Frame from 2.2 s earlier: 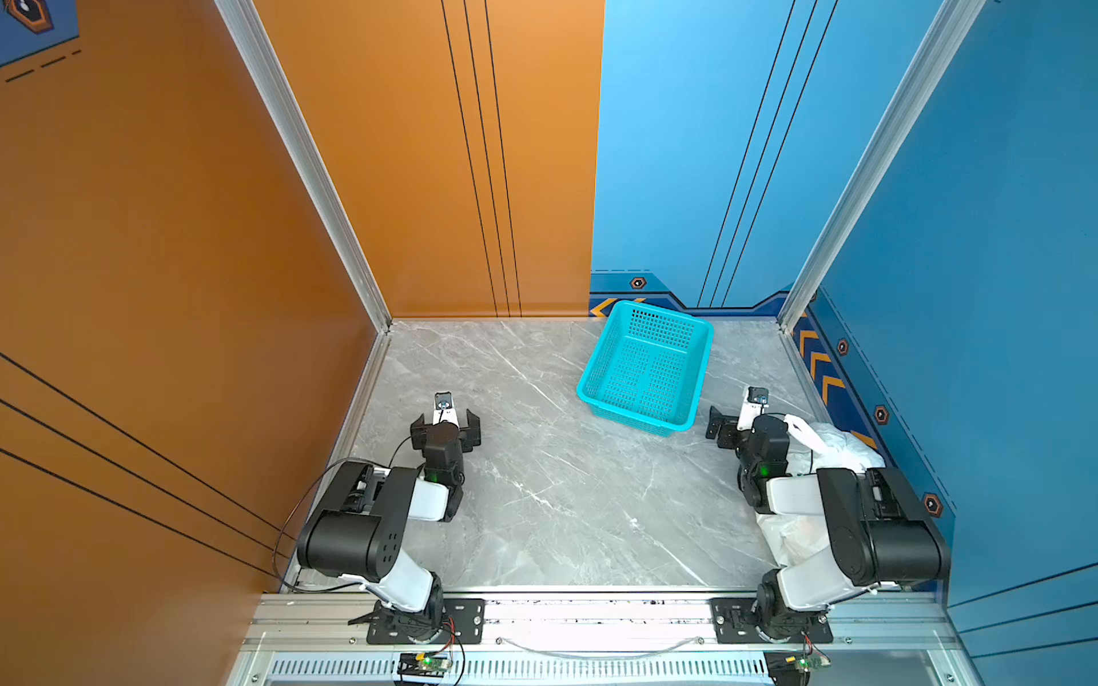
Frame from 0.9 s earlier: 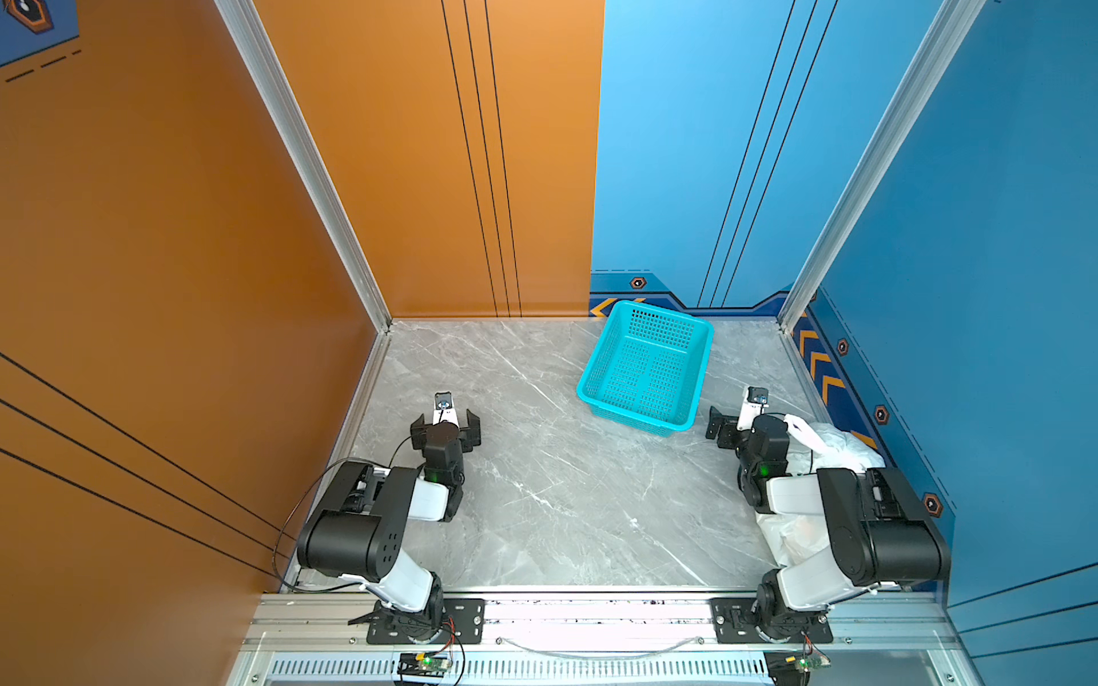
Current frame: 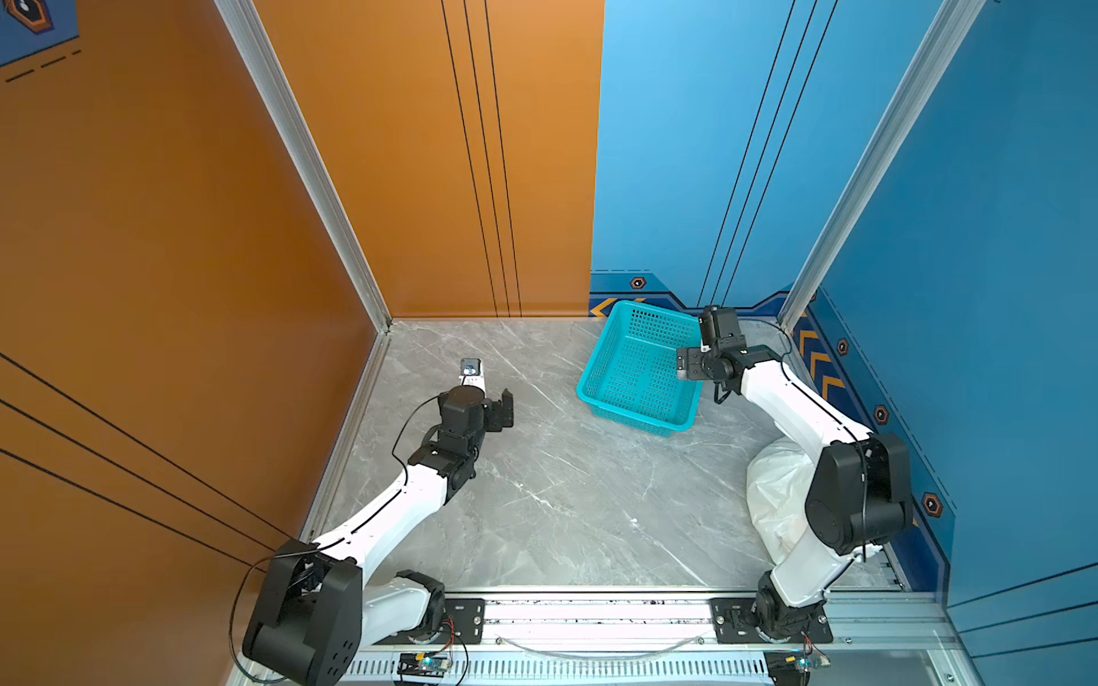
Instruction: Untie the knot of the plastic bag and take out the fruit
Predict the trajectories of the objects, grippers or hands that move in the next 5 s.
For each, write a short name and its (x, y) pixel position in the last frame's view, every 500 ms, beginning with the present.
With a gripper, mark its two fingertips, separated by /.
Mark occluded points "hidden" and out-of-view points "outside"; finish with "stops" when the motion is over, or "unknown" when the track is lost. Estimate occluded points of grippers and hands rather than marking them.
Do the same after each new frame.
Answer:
teal plastic basket: (647, 367) (660, 370) (676, 372) (688, 374) (690, 374) (704, 370) (738, 358) (755, 354) stops
robot's left gripper: (462, 389)/(505, 389) (473, 396)/(515, 396) (479, 395)/(521, 395) (489, 402)/(530, 401) (498, 405)/(537, 404) (498, 406)/(537, 405) (500, 402)/(539, 401) (501, 402)/(540, 401) (503, 403)/(542, 403) (508, 403)/(548, 404) (516, 400)/(555, 401)
robot's right gripper: (685, 362)/(728, 361) (704, 386)/(746, 382) (727, 381)/(771, 379) (653, 368)/(695, 361) (624, 386)/(648, 380) (639, 383)/(644, 382) (681, 369)/(686, 369) (697, 359)/(706, 359) (686, 349)/(720, 346) (773, 396)/(824, 417) (813, 450)/(860, 487)

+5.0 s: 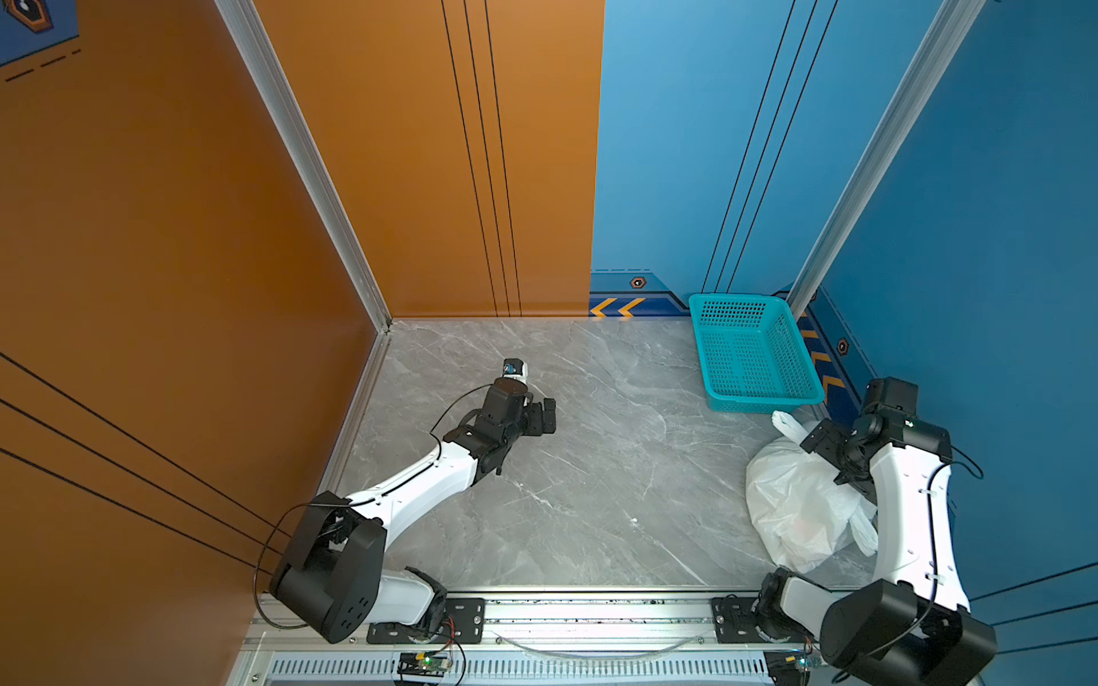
white plastic bag of fruit: (813, 494) (808, 498) (774, 502) (721, 506) (631, 472) (621, 461) (621, 459) (621, 458) (621, 457) (618, 452) (613, 448)
robot's left gripper: (516, 400)/(555, 401) (516, 400)/(555, 401) (514, 401)/(554, 402) (510, 402)/(550, 402) (504, 408)/(545, 410) (512, 414)/(554, 418) (567, 426)/(605, 435) (596, 427)/(619, 432) (610, 428)/(610, 428) (608, 426)/(608, 426) (553, 415)/(553, 415)
robot's right gripper: (813, 449)/(860, 486) (818, 459)/(838, 476) (803, 467)/(804, 468) (710, 467)/(710, 468) (618, 424)/(618, 425) (597, 412)/(620, 431) (642, 405)/(677, 420) (645, 405)/(686, 399) (624, 417)/(644, 403) (628, 408)/(629, 407) (672, 416)/(672, 416)

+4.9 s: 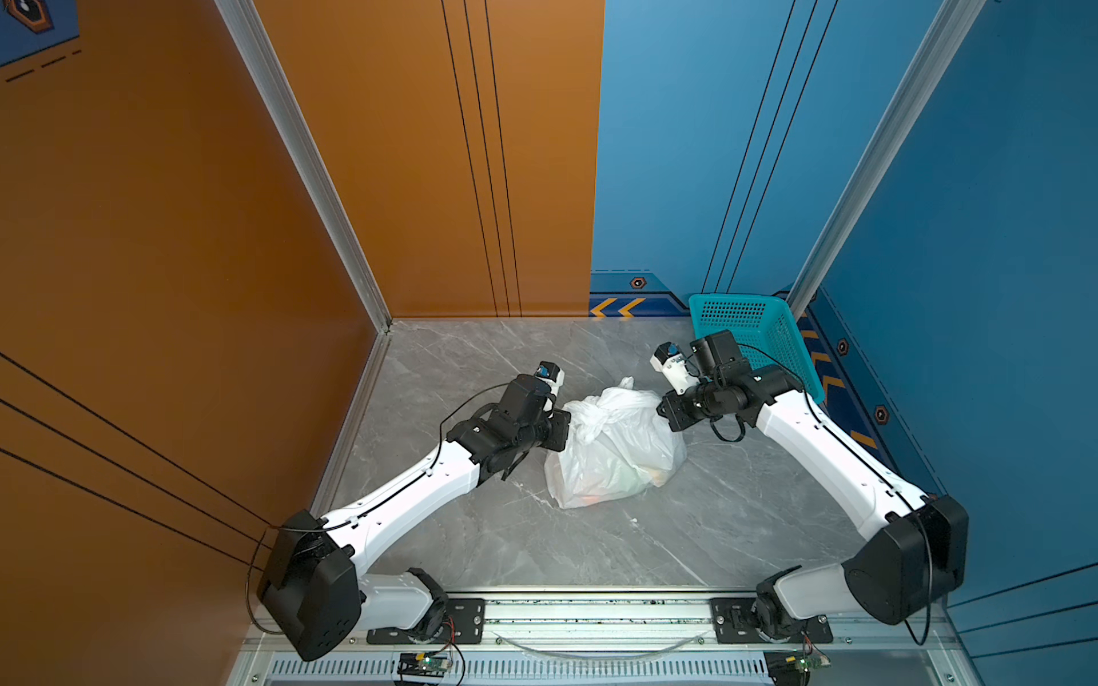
robot's left gripper: (566, 416)/(566, 416) (527, 431)/(527, 431) (538, 416)/(538, 416) (542, 417)/(542, 417) (527, 414)/(550, 421) (557, 385)/(599, 403) (557, 393)/(602, 407) (503, 397)/(526, 401) (521, 392)/(567, 408) (553, 376)/(594, 393) (568, 391)/(568, 391)
robot's right gripper: (659, 412)/(660, 411) (696, 434)/(697, 434) (658, 423)/(694, 410) (600, 415)/(631, 395) (618, 394)/(619, 394) (620, 388)/(620, 387) (625, 387)/(625, 387) (651, 397)/(652, 397) (642, 401)/(642, 400) (631, 407)/(631, 407) (637, 396)/(637, 396)

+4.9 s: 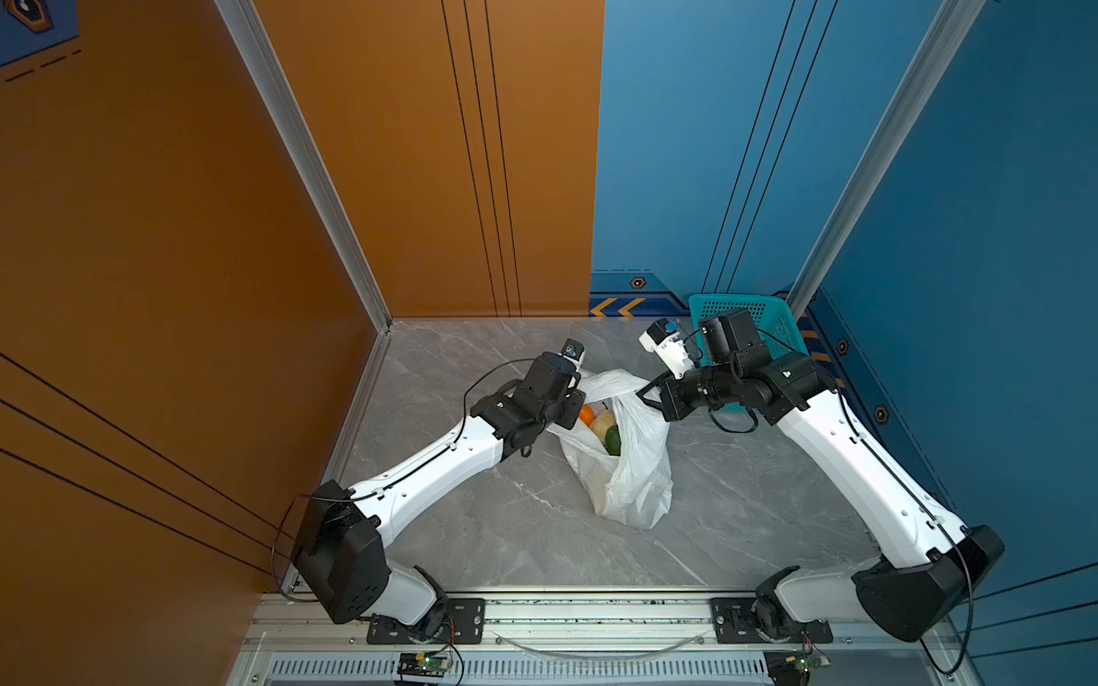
white plastic bag of fruit: (618, 444) (600, 451) (595, 454) (595, 458) (597, 461) (608, 464) (604, 469) (602, 469) (601, 464) (600, 461) (604, 456)
robot's left gripper: (569, 387)/(569, 387) (554, 421)/(554, 421) (556, 433)/(556, 433) (569, 435)/(569, 435) (569, 439)/(569, 439) (560, 441)/(560, 441) (564, 439)/(564, 439) (564, 439)/(564, 439) (525, 423)/(566, 425) (518, 425)/(563, 436) (535, 434)/(579, 456)
robot's right gripper: (637, 397)/(638, 397) (600, 383)/(601, 382) (614, 379)/(647, 360) (596, 459)/(631, 417) (632, 413)/(632, 413) (709, 413)/(709, 412) (696, 402)/(727, 393) (594, 443)/(627, 404) (612, 410)/(612, 409) (615, 390)/(616, 390) (623, 376)/(624, 376)

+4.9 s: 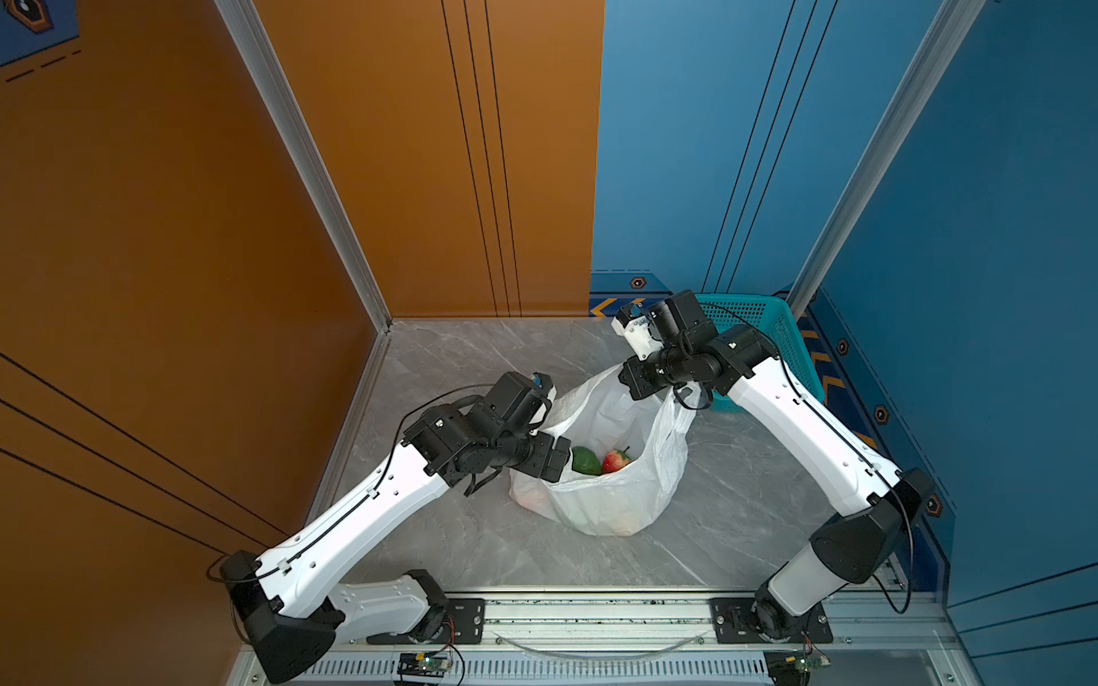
robot's left gripper: (526, 440)/(571, 456) (514, 413)/(563, 439) (577, 415)/(621, 448) (553, 393)/(602, 418) (521, 394)/(564, 410) (521, 400)/(535, 403) (517, 420)/(518, 420) (542, 427)/(542, 427) (548, 430)/(555, 433) (495, 417)/(534, 430) (508, 387)/(554, 409)
robot's right gripper: (621, 378)/(622, 378) (629, 374)/(630, 374) (628, 370)/(629, 370) (625, 371)/(626, 371) (622, 371)/(623, 371) (619, 377)/(619, 377) (616, 380)/(617, 380) (578, 412)/(613, 382) (592, 395)/(613, 375) (595, 382)/(595, 381) (596, 381)/(597, 380)

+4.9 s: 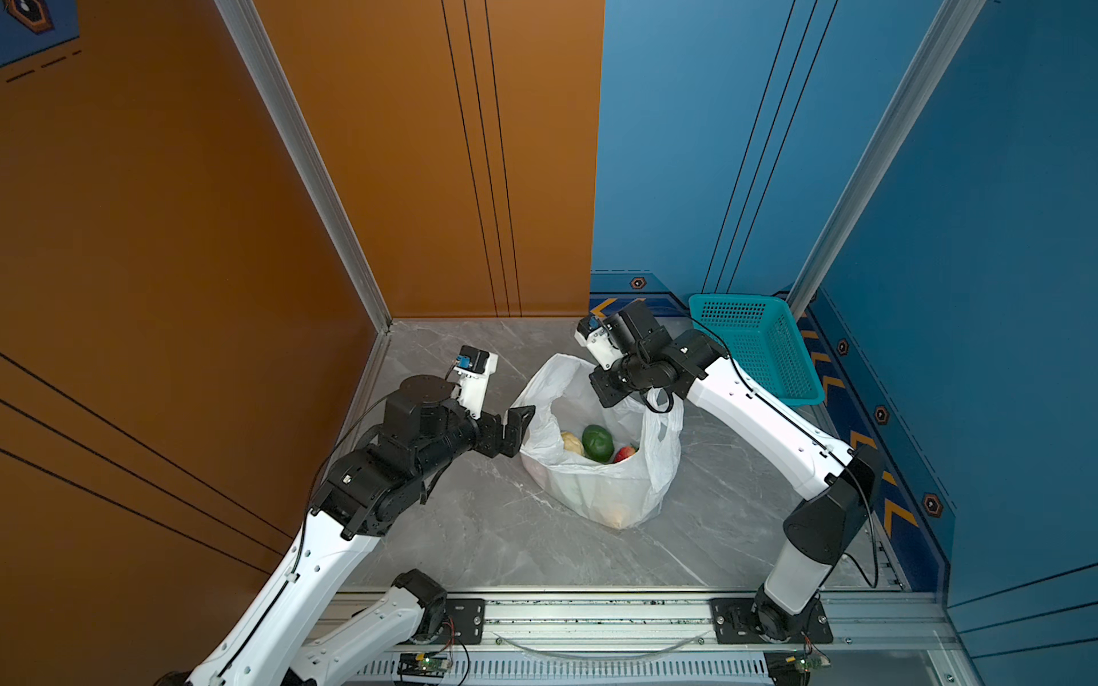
white plastic bag of fruit: (602, 441) (604, 442) (605, 444) (607, 449) (610, 452) (608, 456) (607, 454) (606, 451) (605, 459) (605, 473) (604, 487)
robot's left gripper: (491, 392)/(536, 410) (525, 387)/(569, 410) (523, 387)/(550, 398) (550, 409)/(550, 409) (558, 422)/(558, 422) (561, 429)/(561, 429) (559, 439)/(559, 439) (552, 447)/(552, 447) (553, 446)/(553, 446) (555, 479)/(555, 479) (548, 479)/(549, 479)
robot's right gripper: (594, 384)/(594, 383) (598, 382)/(599, 381) (600, 380)/(601, 379) (607, 393)/(607, 392) (614, 390)/(652, 374) (587, 451)/(621, 437) (579, 416)/(621, 408) (596, 410)/(637, 402) (593, 464)/(635, 446) (624, 533)/(664, 512) (588, 532)/(624, 511)

